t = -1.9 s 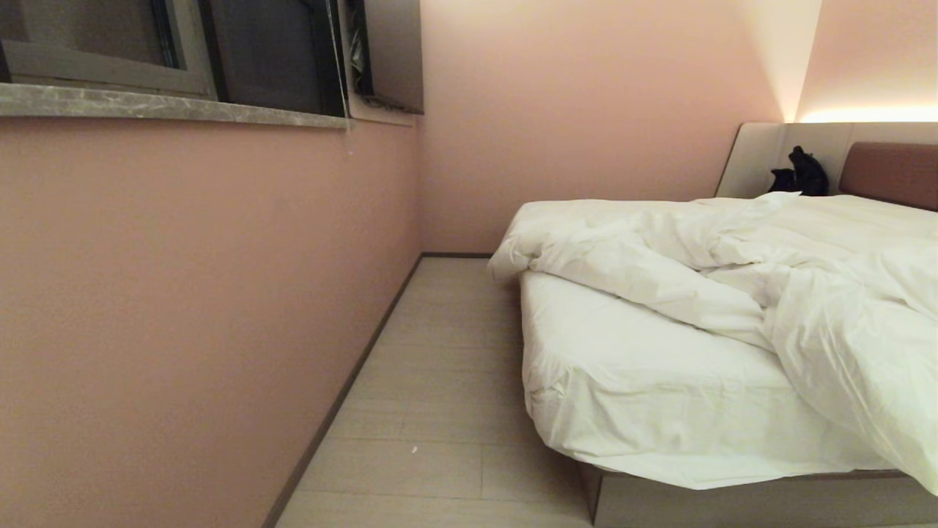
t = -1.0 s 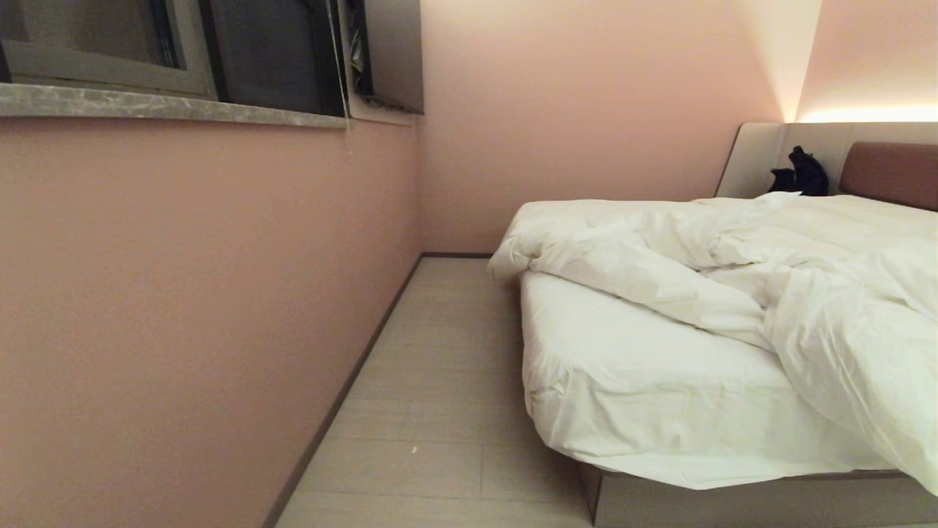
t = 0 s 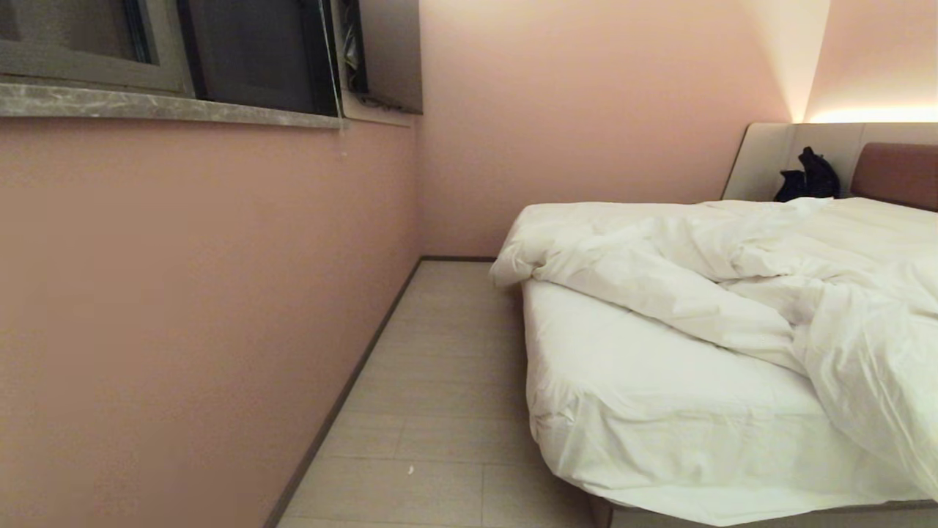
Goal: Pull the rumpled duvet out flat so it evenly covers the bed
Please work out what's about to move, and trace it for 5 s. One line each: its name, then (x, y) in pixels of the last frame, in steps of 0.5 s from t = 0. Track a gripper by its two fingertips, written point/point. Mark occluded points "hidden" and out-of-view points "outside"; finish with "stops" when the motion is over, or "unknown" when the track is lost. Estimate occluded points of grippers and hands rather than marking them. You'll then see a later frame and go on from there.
white duvet: (769, 287) (774, 294) (775, 301) (775, 301) (769, 305) (755, 315) (741, 321) (737, 322) (734, 323) (728, 327) (718, 331)

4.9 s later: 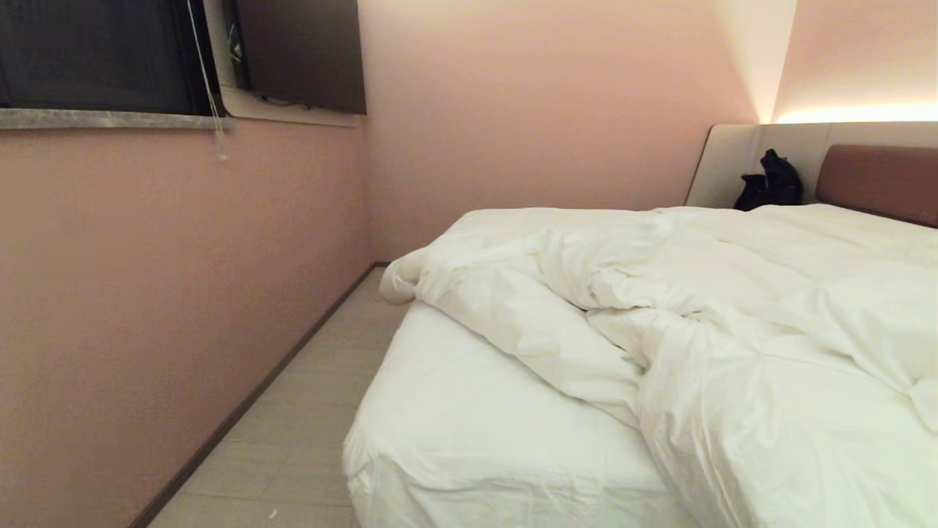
robot's left gripper: outside outside outside outside outside outside (136, 349)/(138, 349) (305, 272)/(306, 272) (393, 275)/(394, 275) (430, 290)/(431, 290) (456, 299)/(457, 299)

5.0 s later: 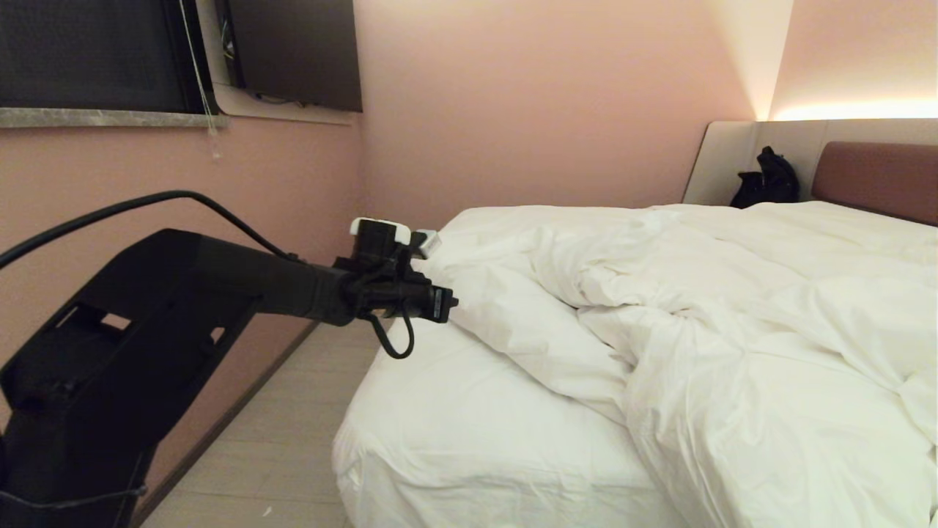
robot's left gripper: (456, 299)/(457, 299) (486, 303)/(487, 303) (506, 313)/(508, 313) (504, 305)/(530, 316) (508, 319)/(544, 337) (514, 340)/(552, 366) (519, 342)/(555, 366) (537, 354)/(538, 355) (532, 349)/(533, 350) (505, 371)/(507, 372) (474, 349)/(476, 349)

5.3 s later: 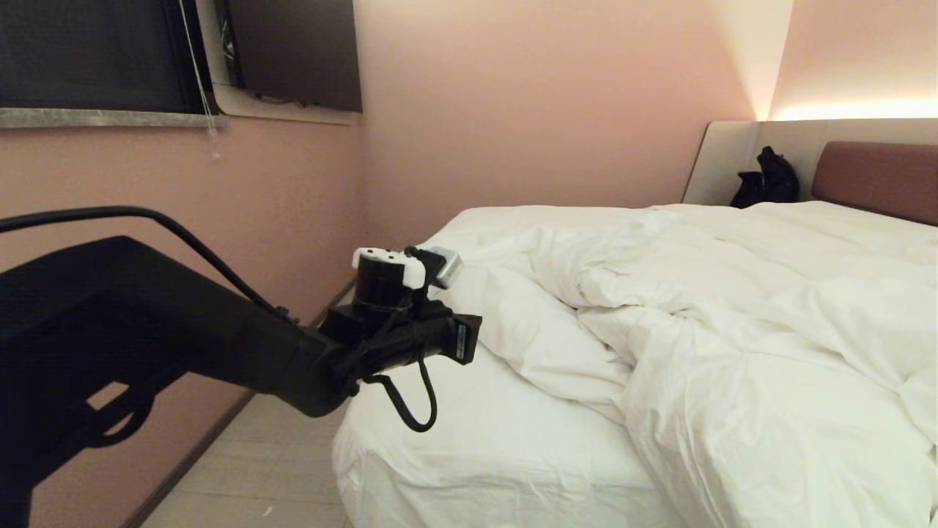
robot's left gripper: (479, 317)/(481, 317) (530, 321)/(532, 321) (540, 325)/(541, 325) (545, 323)/(547, 323) (582, 340)/(584, 341) (629, 368)/(631, 368) (628, 371)/(650, 380) (641, 365)/(695, 395) (658, 368)/(726, 406) (651, 378)/(718, 416) (635, 390)/(698, 426)

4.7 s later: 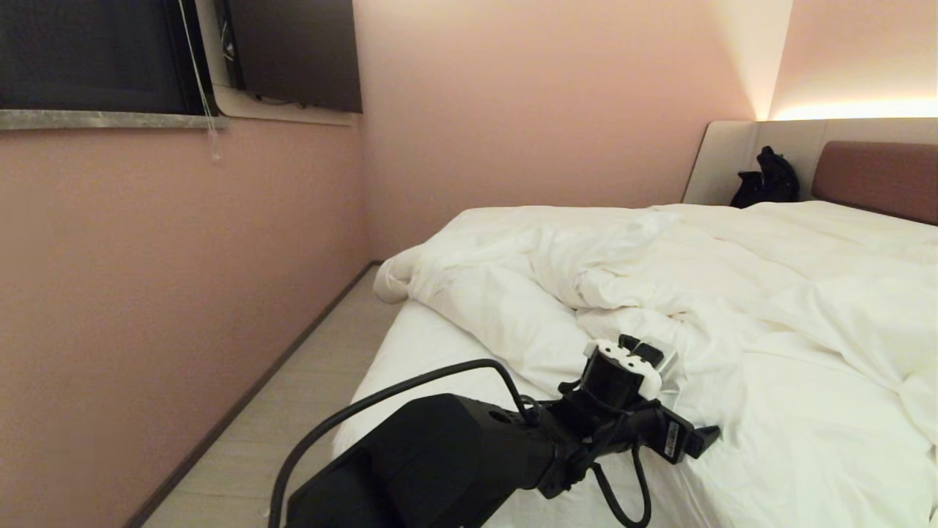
white duvet: (715, 331) (714, 331) (713, 332) (707, 335) (699, 342) stops
robot's left gripper: (645, 384)/(710, 421) (642, 395)/(685, 419) (659, 394)/(662, 396) (628, 424)/(632, 426) outside outside outside (545, 466)/(610, 516) (510, 321)/(564, 336) (511, 238)/(513, 238) (518, 250)/(520, 250)

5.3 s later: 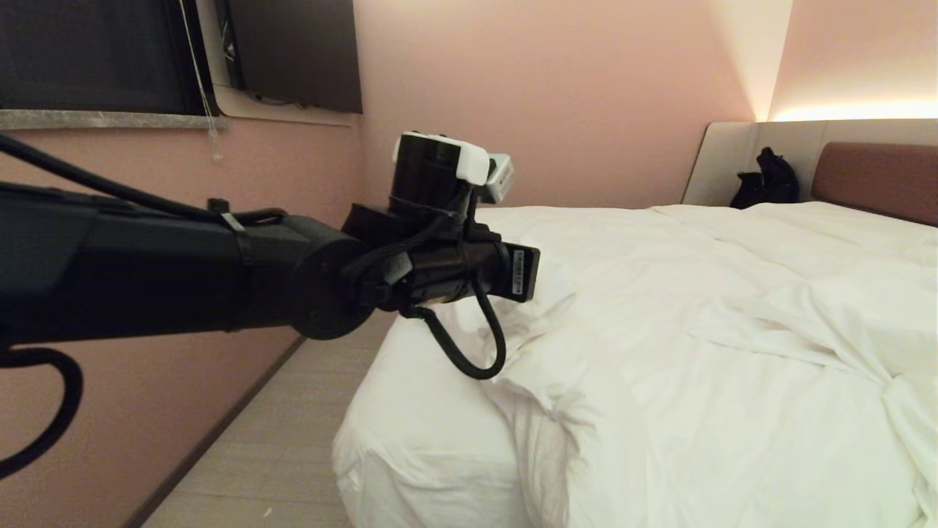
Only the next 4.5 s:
robot's left gripper: (520, 255)/(523, 255) (507, 292)/(509, 293) (504, 280)/(545, 291) (529, 272)/(591, 292) (539, 279)/(601, 299) (504, 265)/(569, 281) (502, 254)/(575, 271) (499, 258)/(566, 273) (493, 265)/(554, 278) (502, 280)/(536, 287)

